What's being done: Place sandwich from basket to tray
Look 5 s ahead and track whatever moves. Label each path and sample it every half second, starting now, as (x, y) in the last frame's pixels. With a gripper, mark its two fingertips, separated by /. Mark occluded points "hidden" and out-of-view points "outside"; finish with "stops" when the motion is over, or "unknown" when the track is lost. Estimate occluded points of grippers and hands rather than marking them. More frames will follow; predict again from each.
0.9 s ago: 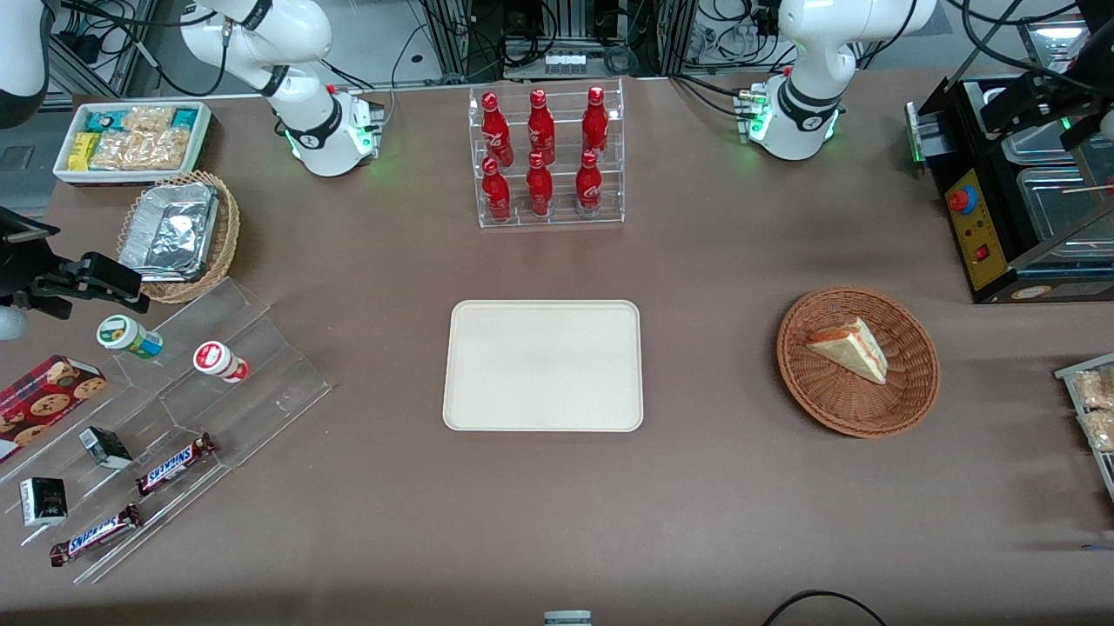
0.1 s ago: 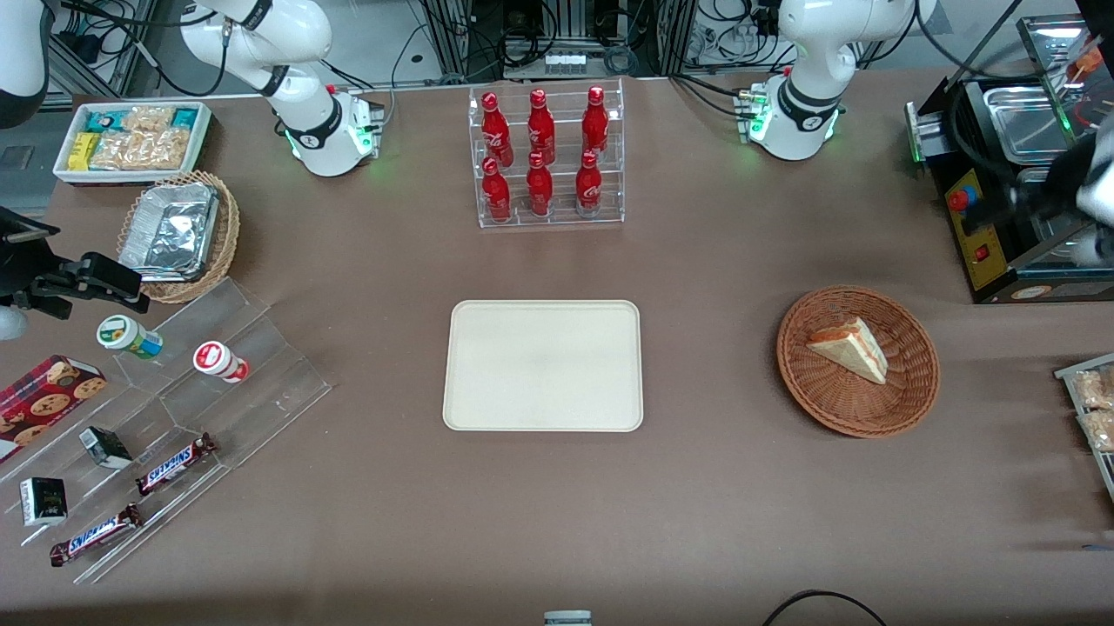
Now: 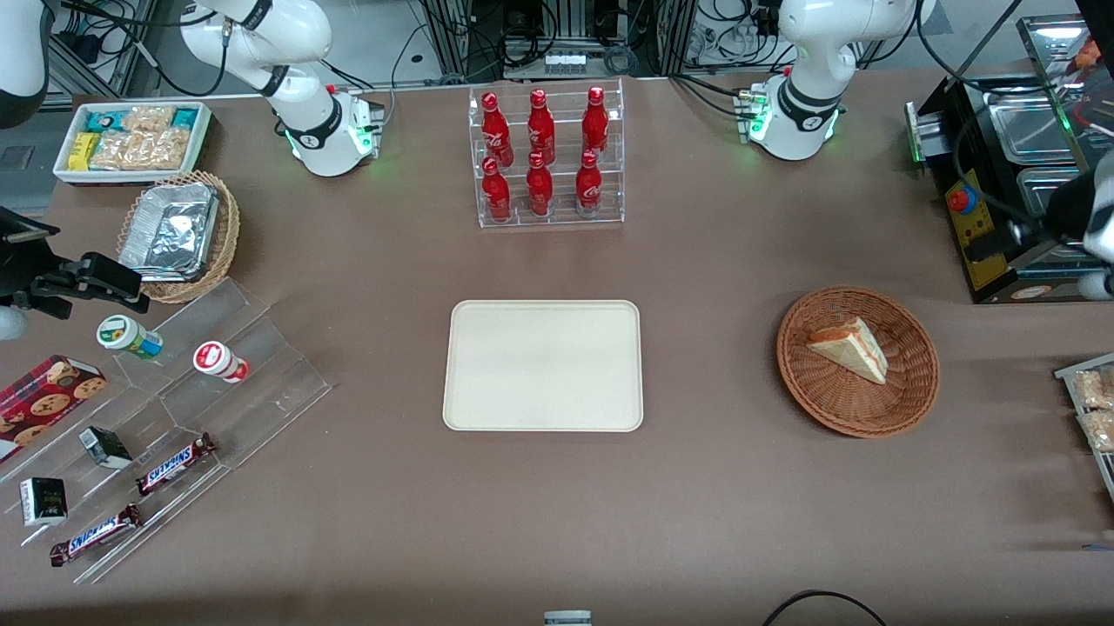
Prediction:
triangular sandwich: (851, 348) (851, 348) (851, 348) (851, 348) (851, 348) (851, 348) (851, 348) (845, 345) (810, 337) (736, 341) (662, 345)
gripper: (971, 253)/(1035, 233) (942, 314)/(976, 273) (889, 334)/(908, 292) (862, 353)/(878, 311) (856, 355)/(871, 314) (850, 355)/(864, 313) (846, 348)/(851, 326) (850, 340)/(852, 332) (795, 317)/(801, 310) (673, 301)/(682, 297) (604, 297)/(612, 295)

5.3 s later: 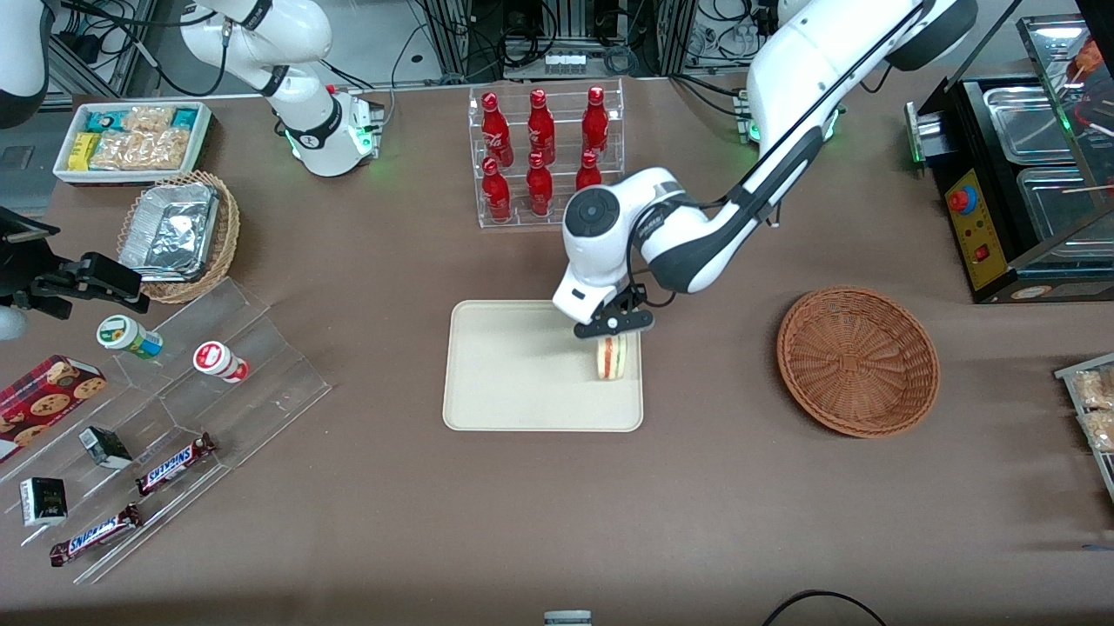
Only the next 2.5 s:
gripper: (606, 319)/(614, 318) (597, 329)/(604, 327) (589, 337)/(619, 331) (605, 352)/(654, 332) (697, 326)/(750, 294) (784, 289)/(845, 263)

